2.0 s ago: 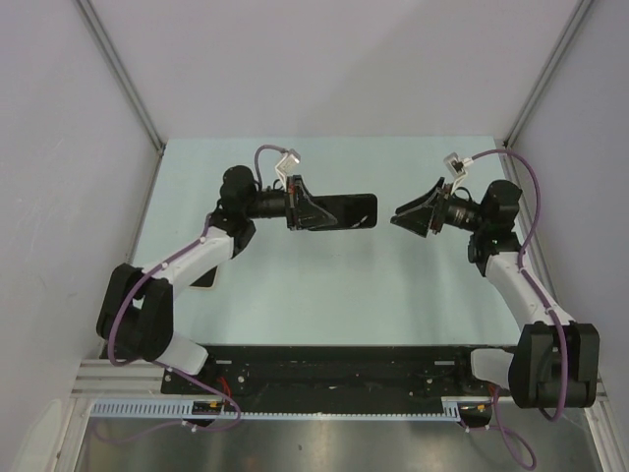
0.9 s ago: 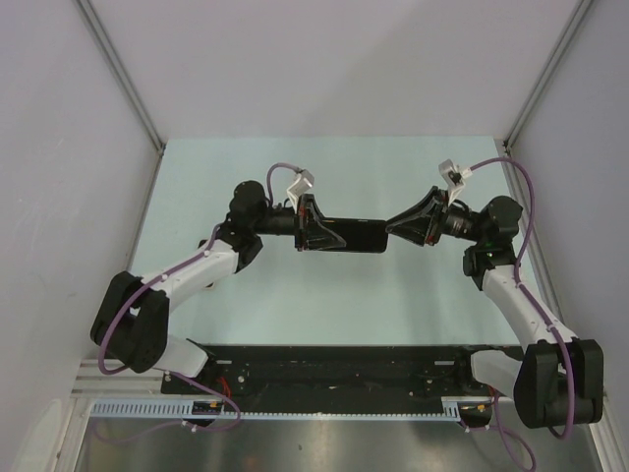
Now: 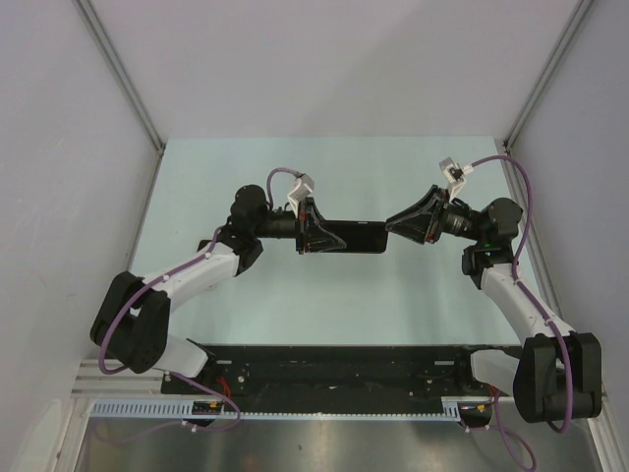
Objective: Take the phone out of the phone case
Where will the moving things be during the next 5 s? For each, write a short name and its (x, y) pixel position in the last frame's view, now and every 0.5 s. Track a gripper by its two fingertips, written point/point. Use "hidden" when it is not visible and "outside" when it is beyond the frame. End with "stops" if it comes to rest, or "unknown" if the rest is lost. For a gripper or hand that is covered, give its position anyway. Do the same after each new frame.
black phone in case: (352, 237) (352, 237) (352, 238) (352, 239) (352, 239) (351, 238) (350, 240) (349, 245) (349, 249) (350, 258) (349, 244)
robot's left gripper: (346, 240)/(346, 243) (345, 241)/(346, 244) (346, 241)/(346, 244) (346, 243)/(347, 246) (346, 244)/(347, 247) (344, 241)/(344, 244) (344, 246)/(343, 249) (343, 249)/(343, 252) (343, 252)/(342, 255) (342, 264)/(341, 267) (341, 244)/(341, 247)
robot's right gripper: (386, 225)/(386, 221) (386, 223)/(386, 219) (385, 223)/(386, 220) (385, 224)/(385, 219) (384, 225)/(385, 220) (384, 227)/(384, 223) (383, 232)/(383, 229) (384, 236)/(384, 233) (385, 238)/(384, 235) (385, 233)/(385, 231) (388, 231)/(388, 227)

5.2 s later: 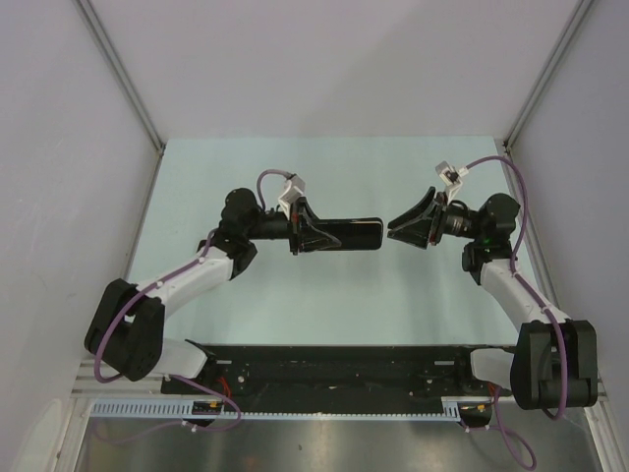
robot's right gripper: (388, 232)/(388, 224) (384, 241)/(385, 231) (379, 248)/(380, 238) (376, 252)/(376, 242) (374, 252)/(374, 245) (373, 255)/(373, 250) (373, 258)/(373, 252) (374, 261)/(373, 255) stops

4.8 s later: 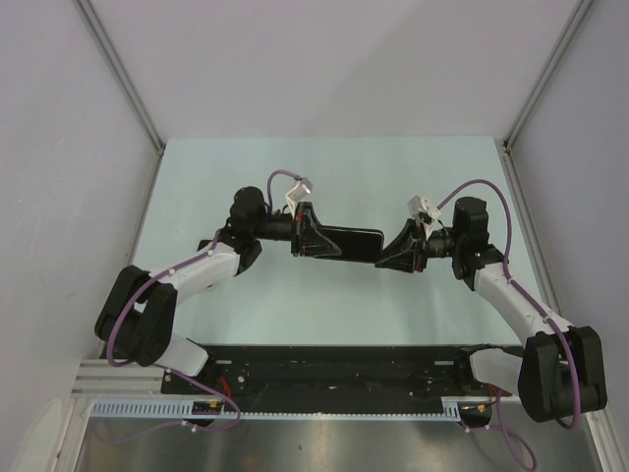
robot's right gripper: (375, 263)/(374, 259) (374, 266)/(374, 261) (375, 265)/(375, 260) (379, 274)/(376, 261) (379, 270)/(377, 257) (378, 265)/(377, 253) (378, 260)/(377, 249) (378, 257)/(378, 247) (377, 253)/(378, 243) (378, 248)/(380, 239) (381, 249)/(382, 240)

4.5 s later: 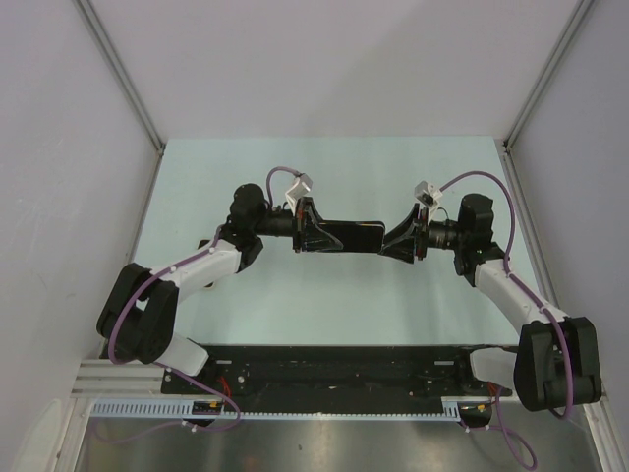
black phone in case: (350, 236) (349, 236) (348, 237) (350, 240) (351, 241) (351, 242) (350, 244) stops
robot's right gripper: (378, 248)/(380, 239) (381, 249)/(382, 240) (389, 238)/(391, 227) (389, 229)/(393, 218) (388, 229)/(392, 218) (387, 231)/(391, 219) (387, 233)/(391, 221) (384, 235)/(389, 222) (382, 237)/(387, 223) (380, 243)/(383, 228) (379, 247)/(381, 232)

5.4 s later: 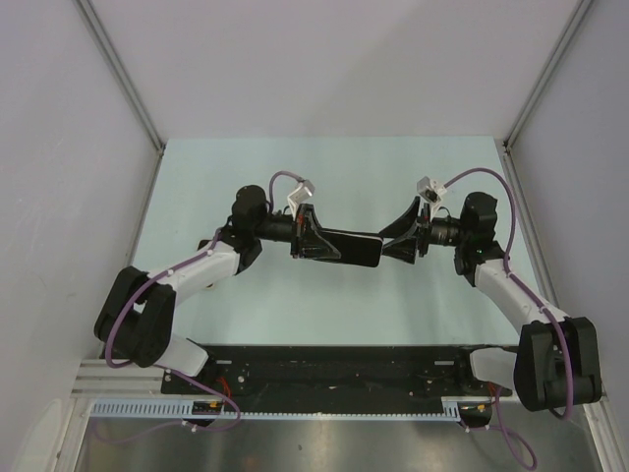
robot's left gripper: (341, 251)/(341, 253) (340, 250)/(340, 252) (341, 248)/(341, 251) (344, 249)/(344, 251) (345, 243)/(345, 248) (345, 237)/(345, 246) (334, 222)/(336, 233) (325, 212)/(328, 228) (320, 214)/(328, 235) (343, 233)/(349, 270) (350, 241)/(354, 278)
robot's right gripper: (377, 250)/(378, 234) (375, 250)/(376, 235) (370, 251)/(370, 238) (368, 250)/(367, 243) (366, 250)/(366, 249) (366, 252)/(366, 251) (368, 251)/(368, 250) (368, 250)/(368, 250) (364, 256)/(364, 256) stops

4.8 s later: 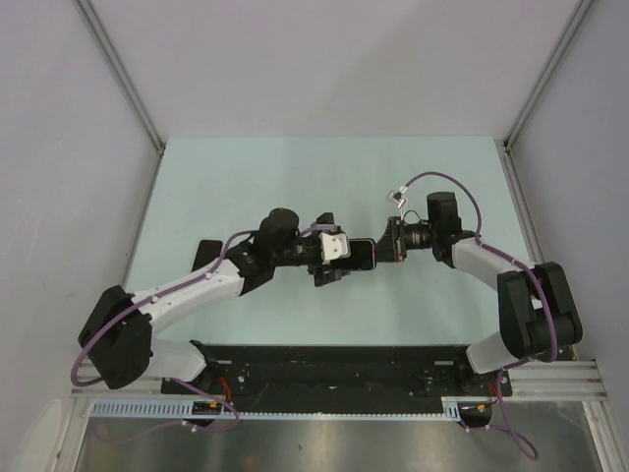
robot's left gripper: (345, 235)/(350, 273) (352, 242)/(356, 279) (353, 246)/(358, 282) (355, 246)/(359, 277) (356, 247)/(360, 276) (355, 245)/(360, 274) (355, 242)/(360, 270) (353, 239)/(359, 268) (352, 239)/(358, 267) (355, 239)/(361, 273) (352, 234)/(361, 270)

